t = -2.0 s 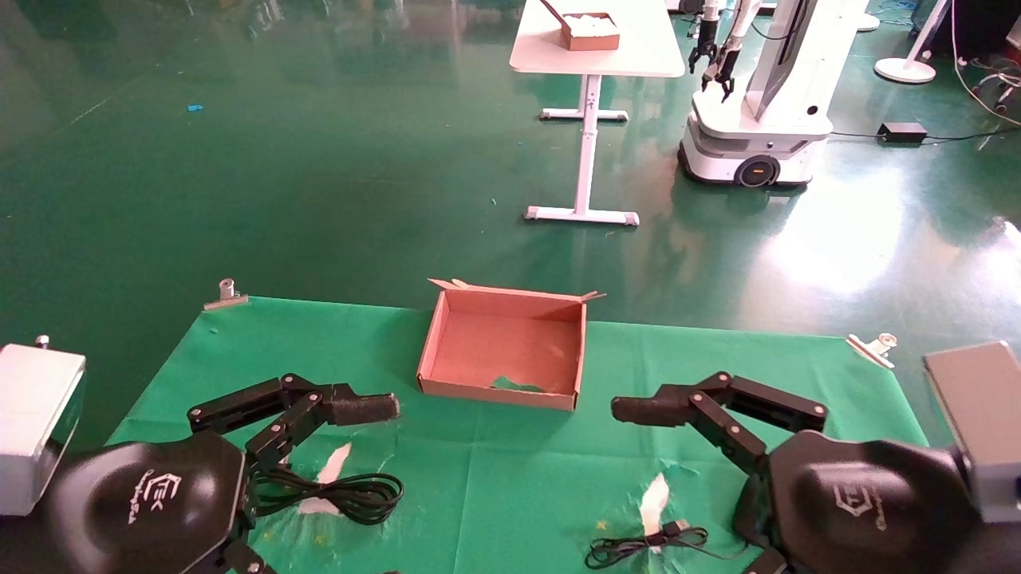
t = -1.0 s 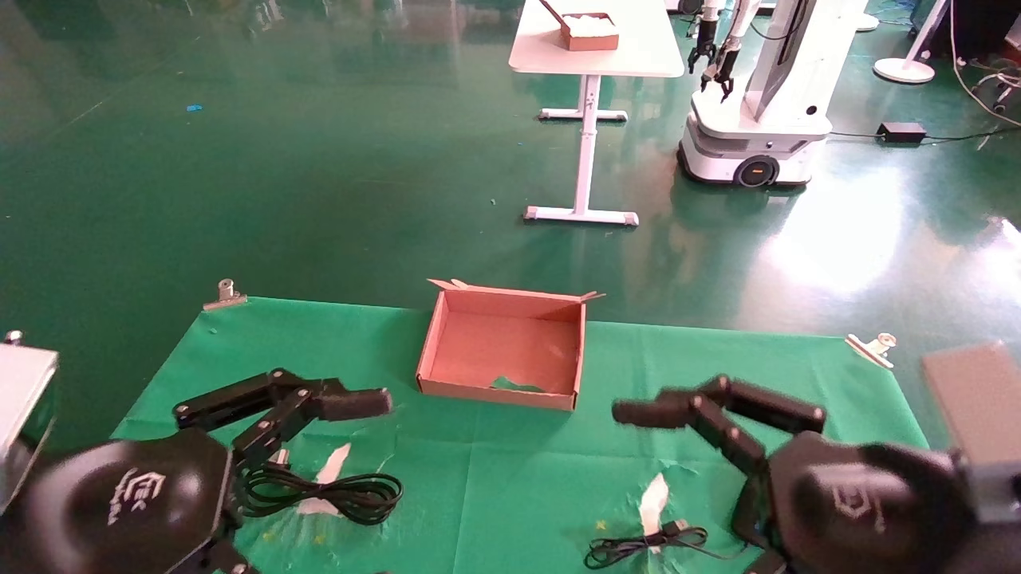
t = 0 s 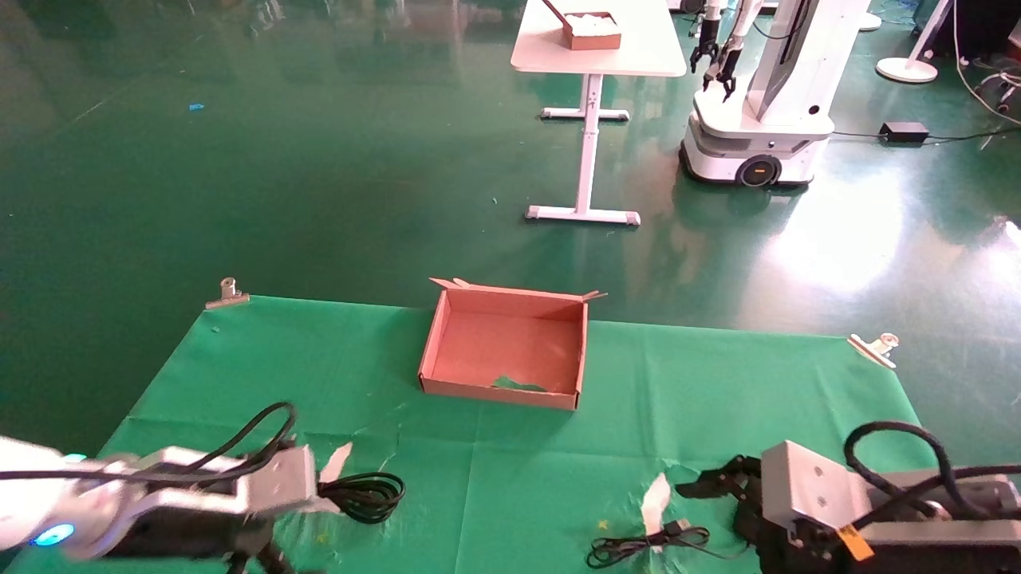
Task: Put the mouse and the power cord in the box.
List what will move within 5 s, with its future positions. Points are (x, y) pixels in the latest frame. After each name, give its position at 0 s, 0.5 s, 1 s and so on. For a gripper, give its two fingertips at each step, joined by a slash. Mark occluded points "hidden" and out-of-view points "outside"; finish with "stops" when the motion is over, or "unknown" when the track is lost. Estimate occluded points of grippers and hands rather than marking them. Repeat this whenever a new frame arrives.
coiled black power cord: (322, 494) (322, 494) (322, 494) (322, 494) (323, 493) (323, 489) (324, 483) (324, 475) (291, 452) (355, 380) (465, 329)
black wired mouse: (761, 513) (761, 513) (761, 513) (761, 513) (761, 513) (761, 513) (761, 513) (761, 513) (763, 510) (781, 477) (744, 398)
robot's left gripper: (331, 556)/(331, 483) (333, 507)/(330, 446) (329, 503)/(326, 444) (329, 503)/(327, 444) (329, 503)/(326, 444) (330, 500)/(328, 447) (332, 490)/(331, 457) (333, 478)/(333, 467) (309, 457)/(308, 449) (367, 384)/(365, 376) (477, 326)/(476, 318)
robot's right gripper: outside/(682, 485) outside/(698, 485) outside/(691, 503) (658, 560)/(641, 488) (655, 565)/(638, 497) (653, 563)/(638, 501) (648, 554)/(638, 514) (644, 541)/(640, 527) (655, 503)/(654, 497) (706, 394)/(705, 389) (739, 308)/(739, 302)

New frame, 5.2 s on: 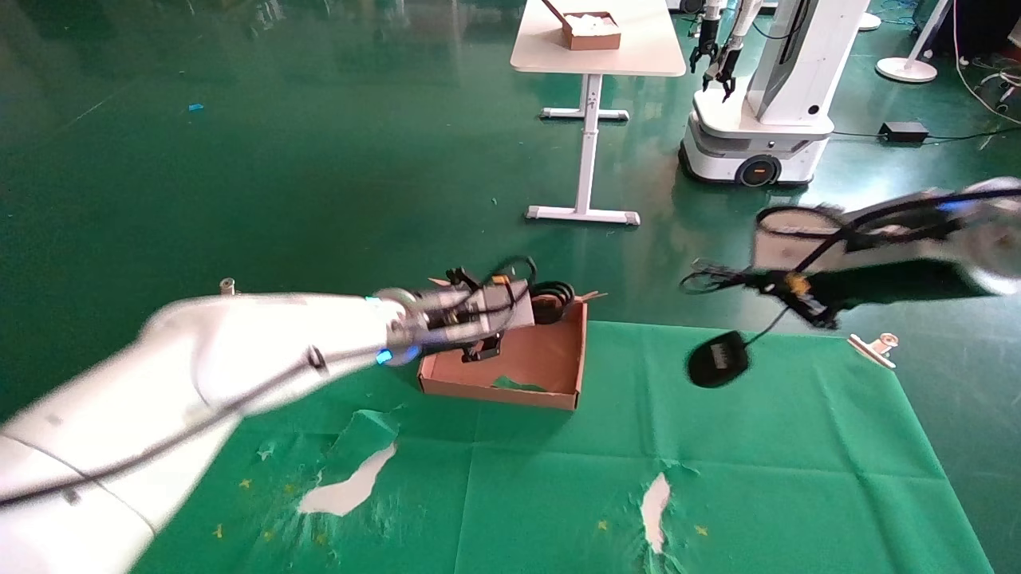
coiled black power cord: (509, 316) (503, 325) (530, 362) stops
black wired mouse: (718, 359) (794, 352) (783, 373) (638, 370) (544, 348) (500, 366) (505, 369) stops
robot's left gripper: (485, 320)/(485, 313) (490, 322)/(489, 313) (469, 300)/(464, 277) (330, 230)/(305, 188) (314, 232)/(281, 181) (313, 232)/(280, 181) (313, 232)/(280, 180) (313, 232)/(280, 180) (313, 232)/(280, 180) (333, 269)/(299, 222) (398, 356)/(363, 316)
robot's right gripper: (757, 278)/(757, 272) (783, 246)/(784, 240) (748, 263)/(749, 257) (629, 269)/(629, 263) (510, 273)/(510, 267) (520, 312)/(520, 307) (529, 313)/(528, 305) (523, 349)/(522, 321) (508, 413)/(519, 358) (514, 443)/(537, 371) (558, 477)/(580, 382)

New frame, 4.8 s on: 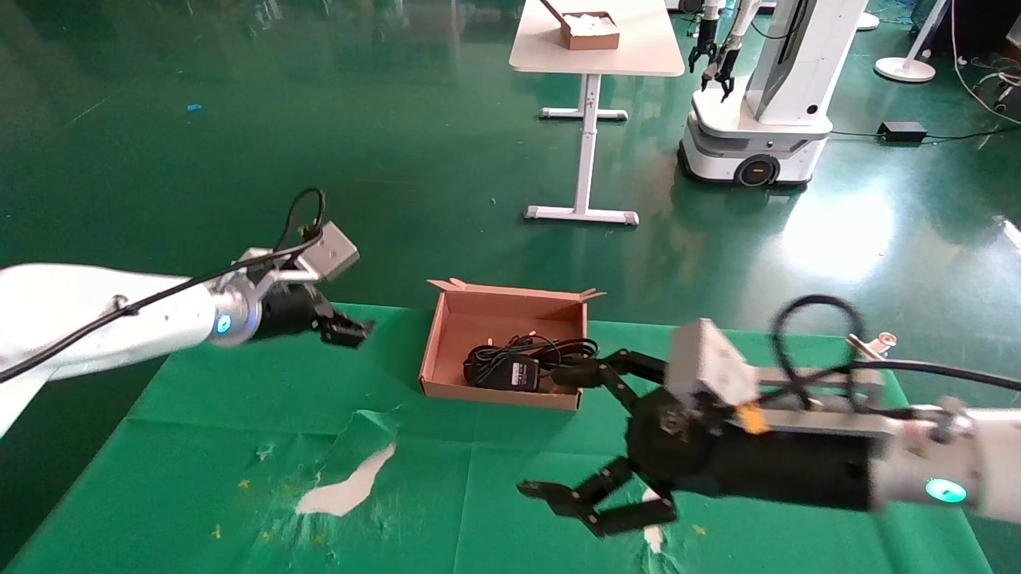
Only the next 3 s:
robot's left gripper: (372, 327)/(338, 285) (428, 384)/(393, 344) (447, 416)/(417, 361) (408, 516)/(397, 402) outside/(375, 446) outside/(381, 433) (383, 572)/(382, 430)
robot's right gripper: (535, 459)/(559, 376) (601, 521)/(615, 400) (623, 549)/(631, 411) stops

